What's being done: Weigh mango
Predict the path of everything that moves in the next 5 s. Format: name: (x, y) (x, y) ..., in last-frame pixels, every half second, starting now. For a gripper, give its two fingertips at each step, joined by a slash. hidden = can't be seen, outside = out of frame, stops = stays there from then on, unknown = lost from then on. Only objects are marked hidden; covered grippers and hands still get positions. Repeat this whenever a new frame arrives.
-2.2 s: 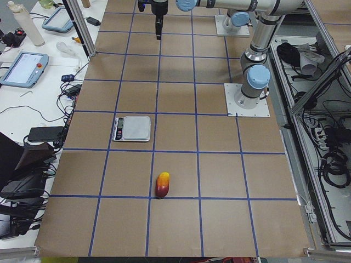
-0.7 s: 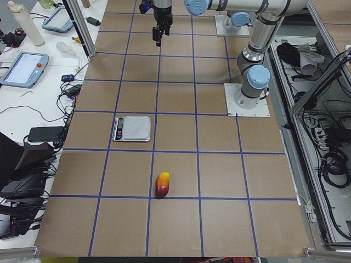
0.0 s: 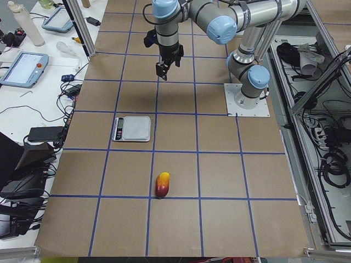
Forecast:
red and yellow mango: (162, 185) (162, 185) (162, 185) (162, 185) (162, 185) (162, 185) (162, 185) (162, 185) (156, 176) (143, 157) (135, 135)
black two-finger gripper: (165, 81)/(178, 67) (157, 115)/(174, 106) (149, 149)/(171, 144) (150, 162)/(171, 160) (151, 175)/(172, 175) (151, 186)/(173, 189) (153, 187)/(172, 189) (154, 187)/(171, 189) (148, 178)/(164, 180) (135, 159)/(151, 160) (128, 137)/(143, 138)

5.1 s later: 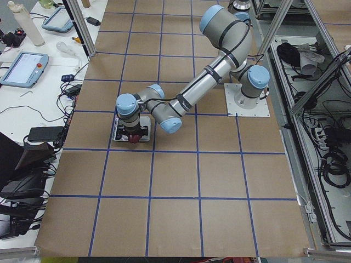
red and yellow mango: (134, 133) (134, 129) (133, 127) (133, 126) stops
black two-finger gripper: (127, 134)/(141, 135) (127, 131)/(141, 131) (126, 128)/(141, 128) (124, 124)/(141, 124) (123, 121)/(142, 120) (132, 108)/(151, 105) (147, 92)/(165, 85) (162, 75)/(179, 65) (163, 60)/(174, 50) (164, 45)/(169, 35) (164, 37)/(166, 26)

